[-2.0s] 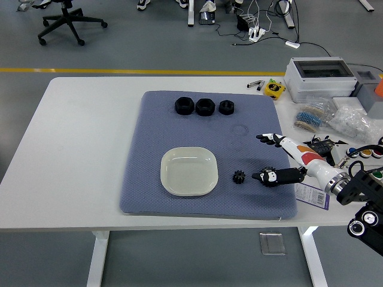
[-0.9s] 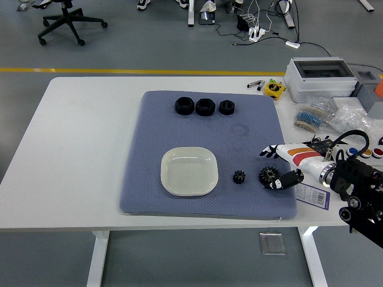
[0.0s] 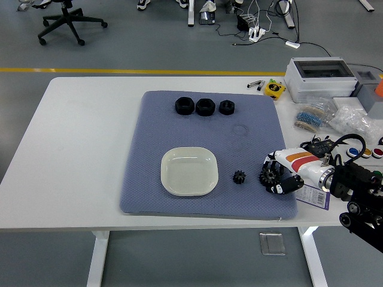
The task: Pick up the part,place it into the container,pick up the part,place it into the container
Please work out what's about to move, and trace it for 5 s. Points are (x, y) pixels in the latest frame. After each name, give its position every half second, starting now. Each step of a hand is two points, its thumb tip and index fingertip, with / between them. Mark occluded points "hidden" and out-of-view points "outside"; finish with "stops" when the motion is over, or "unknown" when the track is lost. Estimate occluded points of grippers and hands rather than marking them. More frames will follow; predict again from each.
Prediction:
large black gear: (269, 176) (267, 176) (247, 174) (210, 170) (189, 167) (177, 178) stops
five-fingered robot hand: (266, 189)/(263, 168) (264, 188)/(260, 167) (245, 186)/(238, 165) (211, 184)/(200, 162) (190, 181)/(181, 158) (182, 176)/(169, 134) (215, 175)/(209, 138) (233, 188)/(235, 163) (234, 190)/(241, 170) (233, 183)/(241, 170) (228, 179)/(239, 168)

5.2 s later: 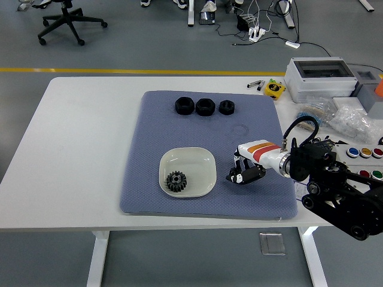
small black gear: (235, 173) (216, 159) (191, 150) (192, 165) stops
five-fingered robot hand: (226, 178)/(238, 167) (207, 164)/(218, 153) (183, 154)/(193, 141) (198, 161)/(196, 132) (229, 134)/(233, 102) (262, 102)/(269, 82) (304, 86)/(292, 85) (315, 91)/(297, 92) (318, 99)/(299, 98) (318, 99)/(299, 97) (315, 100)/(299, 96)

